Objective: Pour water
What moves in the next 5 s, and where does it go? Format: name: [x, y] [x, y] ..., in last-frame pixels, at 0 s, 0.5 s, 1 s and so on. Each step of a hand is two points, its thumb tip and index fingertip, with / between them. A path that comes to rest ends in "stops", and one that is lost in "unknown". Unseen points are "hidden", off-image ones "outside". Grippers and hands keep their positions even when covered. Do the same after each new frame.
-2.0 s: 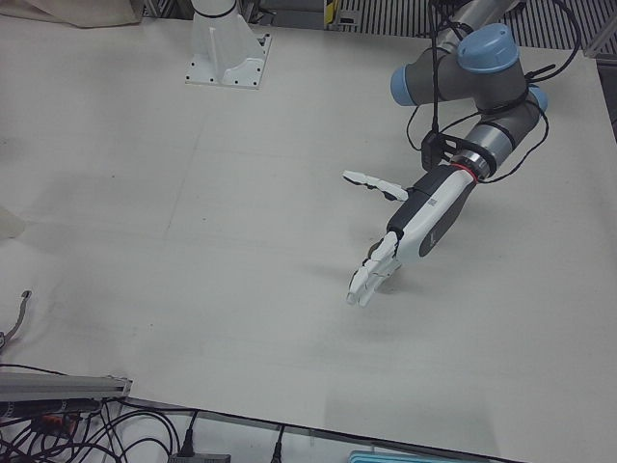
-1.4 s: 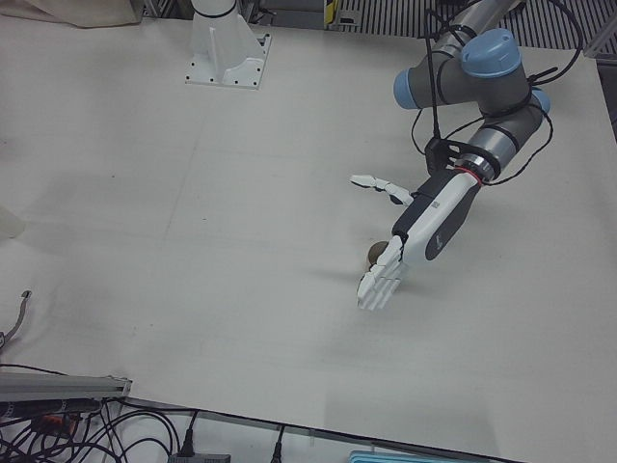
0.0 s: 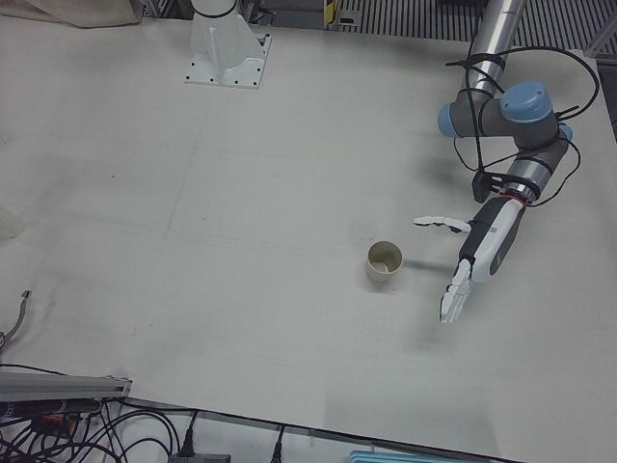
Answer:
beige cup: [384, 261] [384, 261] [384, 261] [384, 261] [384, 261] [383, 261] [379, 260] [377, 260] [378, 254] [381, 242] [384, 235]
right robot hand: [415, 221]/[443, 314] [404, 225]/[427, 313] [393, 229]/[411, 312] [384, 232]/[399, 311] [379, 236]/[393, 315] [373, 238]/[386, 315] [366, 235]/[371, 307] [366, 238]/[362, 285] [366, 234]/[359, 268] [366, 221]/[361, 257] [367, 214]/[363, 250]

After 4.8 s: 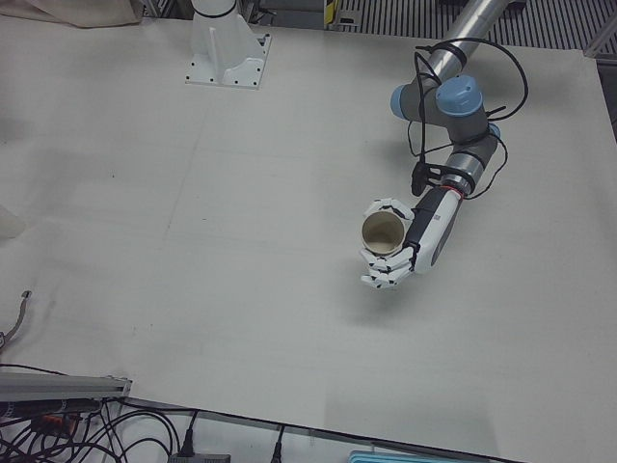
beige cup: [383, 235] [386, 233] [390, 232] [390, 231] [391, 232] [392, 233] [392, 233] [393, 233] [394, 232] [396, 231] [400, 230]
right robot hand: [365, 214]/[362, 251] [369, 213]/[365, 249] [372, 211]/[368, 247] [372, 211]/[369, 247] [373, 212]/[370, 247] [373, 213]/[370, 248] [374, 214]/[371, 249] [374, 214]/[372, 249] [375, 213]/[372, 248] [377, 212]/[374, 247] [382, 210]/[378, 245]

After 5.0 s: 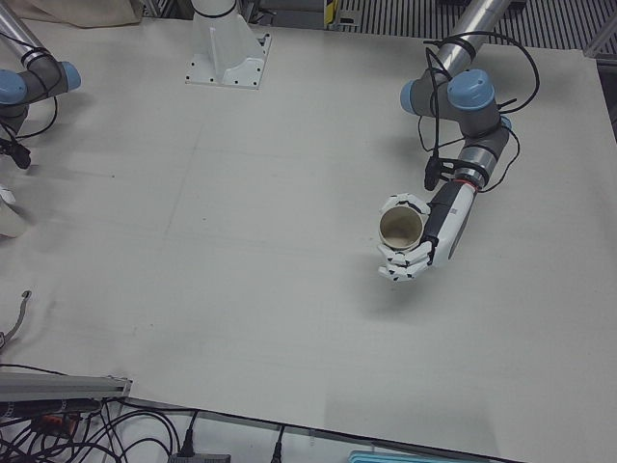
beige cup: [400, 230] [401, 225] [385, 217] [289, 189] [198, 160] [153, 131] [134, 113] [129, 109] [125, 107] [125, 112] [148, 127]
white paper cup: [5, 221] [6, 217] [7, 213] hidden hidden hidden hidden hidden [38, 71] [56, 73] [54, 70]
left robot hand: [14, 202]/[0, 237] [11, 201]/[0, 232] [9, 200]/[0, 228] outside outside outside outside outside [73, 85]/[50, 77] [88, 87]/[70, 82] [87, 85]/[68, 80]
right robot hand: [382, 210]/[378, 245] [382, 205]/[378, 241] [367, 195]/[361, 232] [279, 163]/[263, 201] [197, 131]/[171, 171] [155, 106]/[125, 144] [138, 92]/[108, 128] [131, 88]/[103, 125] [127, 87]/[100, 123] [127, 90]/[100, 127] [148, 105]/[123, 143]

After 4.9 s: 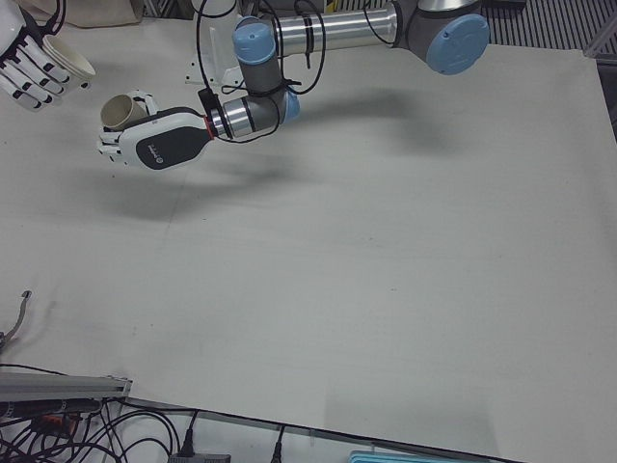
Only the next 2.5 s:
beige cup: [125, 116] [230, 166] [335, 217] [376, 223] [414, 227] [435, 230]
right robot hand: [127, 95]/[100, 132] [224, 143]/[207, 183] [321, 192]/[314, 233] [360, 200]/[355, 239] [396, 207]/[392, 243] [415, 210]/[413, 245]

